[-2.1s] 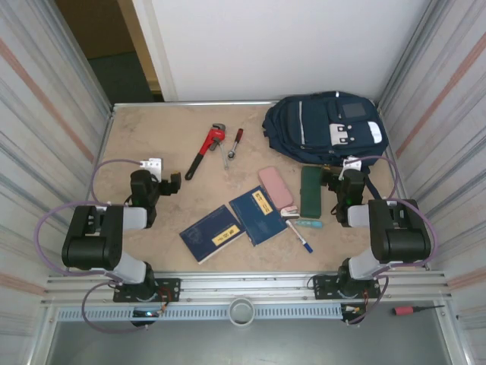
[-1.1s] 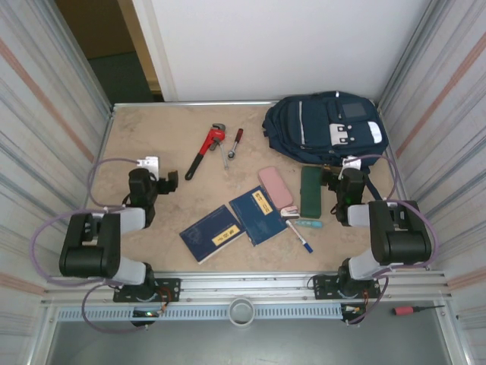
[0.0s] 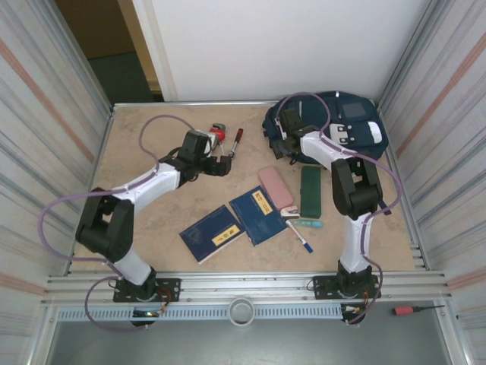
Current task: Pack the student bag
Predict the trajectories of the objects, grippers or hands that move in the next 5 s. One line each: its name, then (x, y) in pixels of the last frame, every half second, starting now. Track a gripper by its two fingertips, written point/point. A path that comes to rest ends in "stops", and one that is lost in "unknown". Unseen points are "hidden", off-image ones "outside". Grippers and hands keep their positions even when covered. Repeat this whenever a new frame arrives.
navy backpack: (325, 128) (325, 128) (322, 127) (316, 127) (283, 129) (282, 129) (280, 127) (279, 125) stops
red pipe wrench: (206, 151) (206, 151) hidden hidden (186, 145) stops
red-handled ratchet: (235, 144) (235, 144) (228, 143) (216, 143) (210, 146) hidden hidden hidden (208, 148) stops
small clear screwdriver: (224, 157) (224, 157) (216, 156) (203, 155) hidden (188, 151) stops
left gripper: (231, 157)/(228, 172) (247, 148)/(242, 161) (240, 145)/(235, 157) (222, 145)/(218, 156) (210, 148)/(208, 160) (242, 150)/(241, 163) (248, 152)/(247, 165) (253, 154)/(253, 167) (262, 161)/(261, 174) (275, 166)/(272, 177) (279, 160)/(275, 169)
right gripper: (271, 144)/(276, 157) (275, 146)/(280, 156) (274, 148)/(277, 154) (269, 148)/(272, 154) (239, 154)/(243, 160) (313, 144)/(311, 157) (313, 144)/(314, 156) (313, 144)/(318, 155) (306, 136)/(311, 147) stops

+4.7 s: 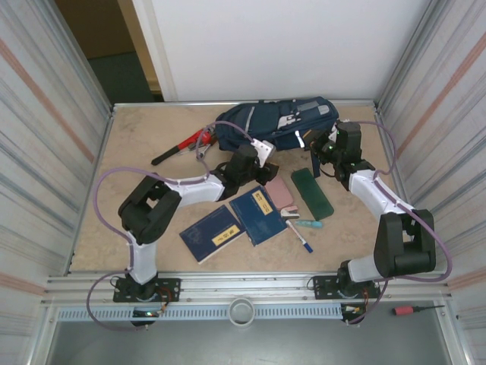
navy backpack: (276, 124) (276, 125) (278, 127) (278, 127) (276, 126) (277, 127) (278, 129) (282, 130) stops
left gripper: (279, 165)/(274, 176) (279, 157)/(275, 164) (275, 155)/(272, 160) (267, 156)/(265, 160) (259, 158)/(257, 161) (262, 161)/(260, 164) (265, 163)/(263, 166) (259, 162)/(258, 165) (252, 157)/(250, 161) (254, 156)/(253, 159) (257, 156)/(256, 160)
right gripper: (304, 135)/(308, 147) (304, 135)/(308, 147) (307, 139)/(312, 150) (313, 136)/(320, 150) (320, 130)/(329, 149) (301, 140)/(311, 158) (282, 149)/(294, 166) (285, 153)/(294, 166) (296, 144)/(305, 159) (282, 146)/(286, 161) (267, 155)/(270, 167)

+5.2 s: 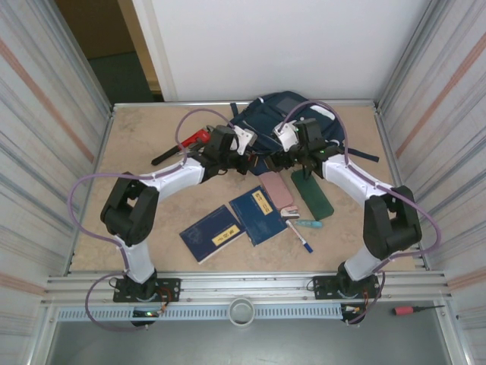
navy backpack: (286, 131) (283, 130) (283, 131) (282, 132) (281, 133) (281, 134) (284, 138) (288, 141) (287, 138) stops
left gripper: (257, 157)/(256, 160) (254, 152)/(252, 156) (248, 149)/(247, 153) (243, 145)/(242, 149) (239, 141)/(238, 145) (237, 139)/(236, 142) (243, 143)/(243, 147) (250, 148)/(249, 152) (243, 142)/(242, 146) (233, 133)/(232, 137) (238, 139)/(237, 142)
right gripper: (265, 158)/(270, 168) (270, 154)/(273, 160) (272, 151)/(275, 157) (275, 148)/(277, 153) (276, 144)/(279, 149) (277, 143)/(279, 148) (270, 148)/(272, 153) (263, 153)/(266, 159) (266, 143)/(268, 149) (271, 129)/(273, 135) (268, 138)/(270, 144)

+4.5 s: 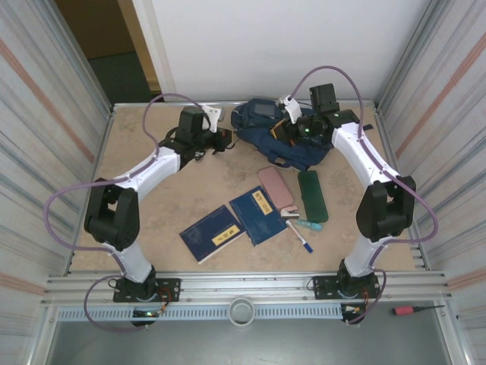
navy backpack: (284, 133) (284, 136) (283, 139) (283, 141) (283, 139) (284, 135) (283, 138) (283, 138) (281, 137) (276, 134) (274, 134)
left gripper: (233, 133)/(232, 137) (238, 139)/(237, 142) (242, 144)/(241, 148) (247, 150)/(246, 154) (239, 140)/(238, 144) (225, 138)/(225, 150) (238, 159)/(238, 172) (255, 166)/(254, 178) (258, 162)/(255, 174) (257, 157)/(253, 169) (260, 156)/(255, 167)
right gripper: (271, 129)/(273, 135) (268, 138)/(270, 144) (264, 148)/(267, 153) (260, 157)/(264, 162) (269, 147)/(272, 152) (267, 136)/(269, 142) (258, 144)/(262, 156) (288, 143)/(290, 155) (298, 131)/(298, 141) (302, 118)/(302, 126) (298, 118)/(299, 125)

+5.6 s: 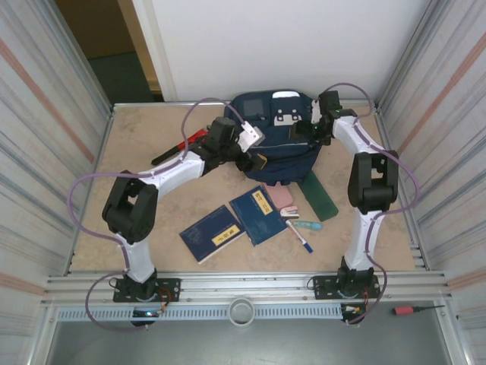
left gripper: (267, 158)/(261, 168) (268, 156)/(263, 165) (269, 154)/(265, 161) (270, 152)/(267, 158) (269, 147)/(267, 152) (268, 142)/(267, 146) (263, 129)/(262, 132) (266, 140)/(264, 144) (243, 170)/(242, 177) (213, 202)/(213, 214) (206, 214)/(206, 226)
right gripper: (289, 128)/(290, 138) (292, 121)/(293, 129) (294, 114)/(297, 121) (296, 106)/(300, 113) (297, 104)/(305, 114) (298, 102)/(311, 115) (283, 157)/(287, 170) (246, 207)/(251, 221) (228, 225)/(234, 238) (216, 236)/(221, 248) (209, 214)/(213, 225)

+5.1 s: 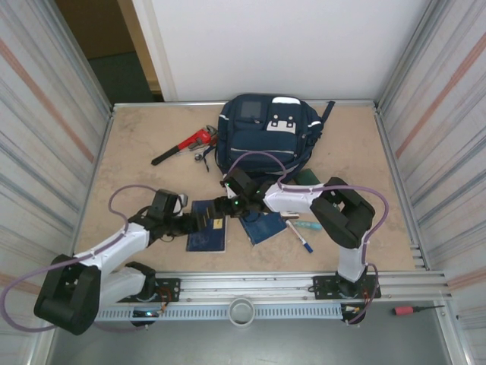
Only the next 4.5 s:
thick navy book with yellow label: (207, 226) (208, 227) (214, 194) (221, 181) (227, 164) (263, 142) (292, 145) (316, 155) (317, 169) (295, 177)
left gripper: (206, 215)/(205, 227) (204, 215)/(204, 227) (201, 186)/(199, 195) (212, 178)/(210, 184) (219, 163)/(217, 168) (235, 152)/(233, 161) (256, 159)/(253, 167) (277, 170)/(274, 176) (280, 164)/(277, 169) (281, 150)/(278, 154)
right gripper: (208, 208)/(211, 218) (212, 208)/(215, 221) (220, 179)/(223, 186) (238, 164)/(241, 170) (234, 174)/(237, 179) (264, 156)/(268, 161) (291, 157)/(295, 162) (314, 165)/(318, 170) (315, 179)/(319, 185) (296, 186)/(299, 190)

